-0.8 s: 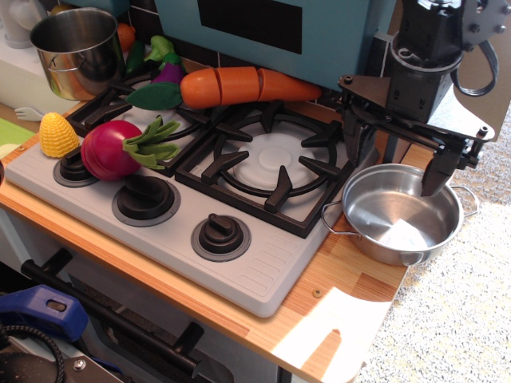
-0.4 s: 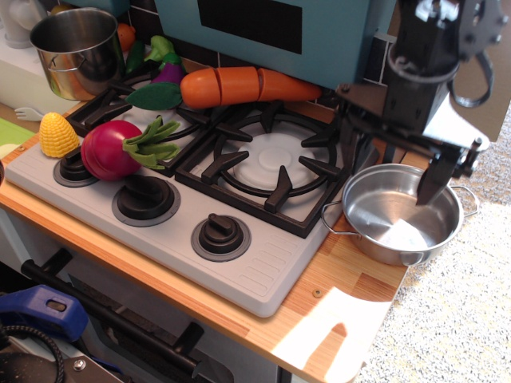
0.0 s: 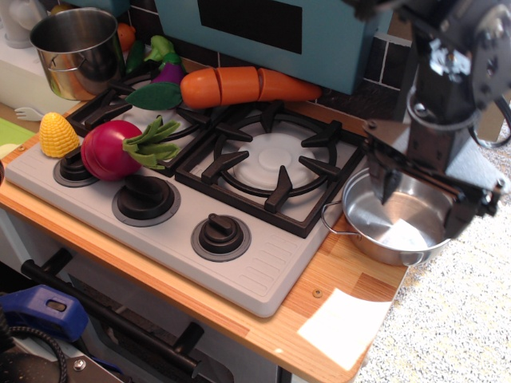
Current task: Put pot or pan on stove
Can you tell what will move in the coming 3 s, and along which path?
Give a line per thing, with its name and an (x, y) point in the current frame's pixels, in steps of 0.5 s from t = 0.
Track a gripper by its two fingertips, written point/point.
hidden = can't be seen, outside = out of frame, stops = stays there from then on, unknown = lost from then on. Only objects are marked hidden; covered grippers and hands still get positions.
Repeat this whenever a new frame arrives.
shallow steel pot: (402, 214) (402, 214) (398, 217) (385, 220) (340, 175) (283, 143) (274, 129)
black gripper: (382, 203)/(449, 238) (389, 234)/(445, 267) (401, 257)/(440, 283) (415, 262)/(429, 273) (378, 219)/(389, 227) (305, 187)/(313, 195) (287, 168)/(293, 177)

